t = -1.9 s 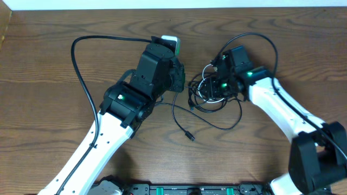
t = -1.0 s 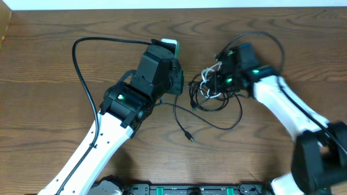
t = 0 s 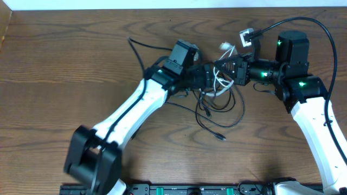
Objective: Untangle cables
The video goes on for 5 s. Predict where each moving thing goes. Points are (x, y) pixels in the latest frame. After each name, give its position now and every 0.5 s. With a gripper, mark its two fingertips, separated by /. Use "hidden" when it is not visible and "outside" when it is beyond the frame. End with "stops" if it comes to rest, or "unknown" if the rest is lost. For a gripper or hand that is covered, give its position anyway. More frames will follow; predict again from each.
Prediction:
white cable: (223, 70) (221, 84) (233, 81) (232, 89) (217, 84) (203, 77) (196, 75) (193, 74) (194, 74) (201, 77) (207, 80)
thin black cable: (206, 104) (209, 107) (192, 100) (178, 99) (173, 100) (173, 100) (173, 100) (173, 100) (174, 100) (178, 102) (182, 104)
thick black cable: (213, 97) (215, 102) (198, 89) (187, 84) (184, 83) (183, 83) (182, 83) (181, 83) (182, 84) (189, 86) (195, 89)
robot's left gripper: (196, 81)/(216, 77) (210, 105)/(211, 105) (189, 94)/(190, 94) (157, 75)/(158, 75) (161, 75)/(173, 68) (151, 76)/(165, 69) (134, 79)/(148, 70) (131, 83)/(151, 70) stops
robot's right gripper: (216, 64)/(216, 64) (217, 62)/(217, 62) (262, 61)/(262, 61) (301, 73)/(301, 73) (294, 79)/(301, 82) (243, 64)/(258, 67) (198, 92)/(213, 87) (184, 91)/(192, 86) (187, 85)/(190, 82) (189, 87)/(189, 87) (207, 79)/(207, 79)

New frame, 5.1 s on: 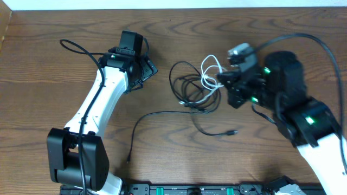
white cable: (209, 80) (238, 85) (241, 91) (265, 59) (280, 61) hidden hidden (344, 95) (344, 95) (343, 89) (341, 85)
thin black cable: (183, 104) (209, 109) (210, 110) (214, 109) stops
thick black cable: (196, 89) (215, 96) (215, 97) (220, 95) stops
robot's right gripper: (218, 76)/(218, 76) (237, 73)/(237, 73) (257, 55)/(257, 55) (286, 29)/(286, 29) outside outside outside outside outside outside outside

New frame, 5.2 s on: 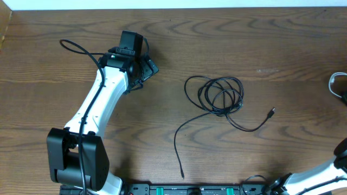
white cable: (339, 84) (332, 88) (333, 110) stops
thin black cable: (214, 109) (214, 109) (214, 109) (214, 109) (214, 109) (214, 109) (213, 108) (206, 106) (198, 106) (202, 106) (206, 105)
thick black cable: (220, 95) (220, 95) (220, 95) (220, 95) (220, 95) (220, 95) (218, 94) (210, 89) (205, 90) (209, 89) (213, 88)
robot's left gripper: (130, 84)/(151, 69) (130, 84)/(151, 69) (130, 84)/(151, 69) (130, 84)/(151, 69) (130, 84)/(151, 69) (130, 84)/(151, 69) (130, 84)/(151, 69) (130, 84)/(151, 69) (131, 84)/(152, 70) (165, 82)/(186, 83) (157, 94)/(181, 103)
robot's right gripper: outside outside outside (336, 79)/(345, 94) (258, 69)/(271, 74) (237, 90)/(250, 93) (238, 94)/(238, 94) (228, 83)/(228, 83) (223, 90)/(223, 90) (231, 85)/(231, 85) (232, 82)/(232, 82)

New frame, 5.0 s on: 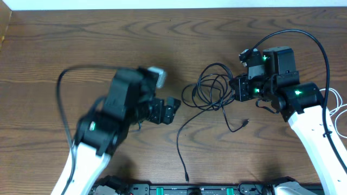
thin black cable: (206, 105) (202, 109) (198, 113) (192, 112) (171, 104) (168, 108) (179, 104) (184, 103) (228, 103) (243, 91) (229, 87)
thick black cable: (213, 88) (208, 91) (203, 94) (196, 92) (172, 86) (174, 85) (179, 80) (175, 78) (187, 80) (194, 82) (193, 86)
robot's left gripper: (157, 94)/(181, 103) (175, 91)/(193, 91) (185, 87)/(195, 89) (181, 79)/(181, 79) (175, 71)/(176, 71) (182, 62)/(182, 63) (184, 65)/(184, 66) (177, 59)/(178, 59) (167, 69)/(167, 69) (163, 81)/(164, 82) (172, 84)/(181, 89)
robot's right gripper: (232, 82)/(232, 82) (231, 83)/(231, 83) (219, 90)/(219, 90) (250, 96)/(250, 96) (265, 97)/(265, 97) (219, 91)/(229, 93) (199, 86)/(208, 87) (183, 98)/(193, 99) (249, 92)/(258, 95) (259, 76)/(259, 76) (232, 79)/(232, 79)

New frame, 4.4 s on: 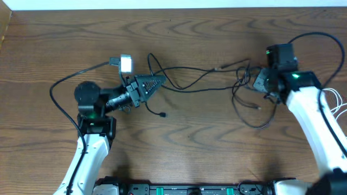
thin black cable: (247, 92) (233, 88) (219, 84) (216, 90) (215, 94) (213, 97) (209, 101) stops
thick black cable: (194, 81) (193, 85) (193, 88) (199, 100) (202, 106) (200, 108) stops
robot's left gripper: (164, 78)/(164, 78) (165, 82)/(174, 86) (174, 82)/(189, 86) (160, 108)/(179, 101) (184, 84)/(200, 96) (193, 83)/(211, 92) (199, 83)/(212, 84) (201, 89)/(213, 90) (204, 93)/(214, 94) (208, 93)/(216, 92) (209, 92)/(217, 91)
robot's right gripper: (266, 83)/(267, 83) (238, 76)/(238, 76) (224, 84)/(224, 84) (227, 82)/(227, 82) (228, 86)/(228, 86) (226, 89)/(226, 89) (218, 94)/(218, 94) (225, 91)/(225, 91) (226, 90)/(226, 90) (226, 91)/(226, 91) (224, 93)/(224, 93)

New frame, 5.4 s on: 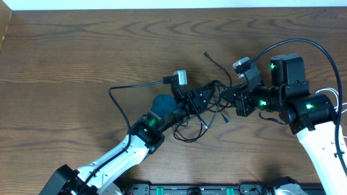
thin black cable: (209, 101) (207, 102) (207, 103) (206, 103) (204, 95) (202, 88) (185, 88) (181, 88) (181, 90) (180, 91) (185, 88)
thick black cable: (199, 109) (199, 110) (201, 112) (204, 110) (205, 99) (206, 88) (195, 96) (193, 97) (196, 95) (195, 94) (200, 92)
robot's left gripper: (209, 89)/(215, 88) (213, 90)/(216, 90) (215, 94)/(215, 94) (197, 88)/(198, 88) (174, 79)/(174, 79) (149, 71)/(150, 71) (139, 73)/(139, 73) (161, 73)/(161, 73) (160, 70)/(160, 71) (158, 67)/(158, 68) (162, 75)/(162, 76)
robot's right gripper: (222, 95)/(222, 95) (218, 97)/(218, 97) (231, 94)/(231, 94) (238, 96)/(239, 96) (250, 97)/(256, 99) (293, 105)/(301, 109) (271, 91)/(282, 96) (219, 90)/(229, 87) (189, 99)/(197, 93) (177, 103)/(184, 97) (201, 88)/(201, 88)

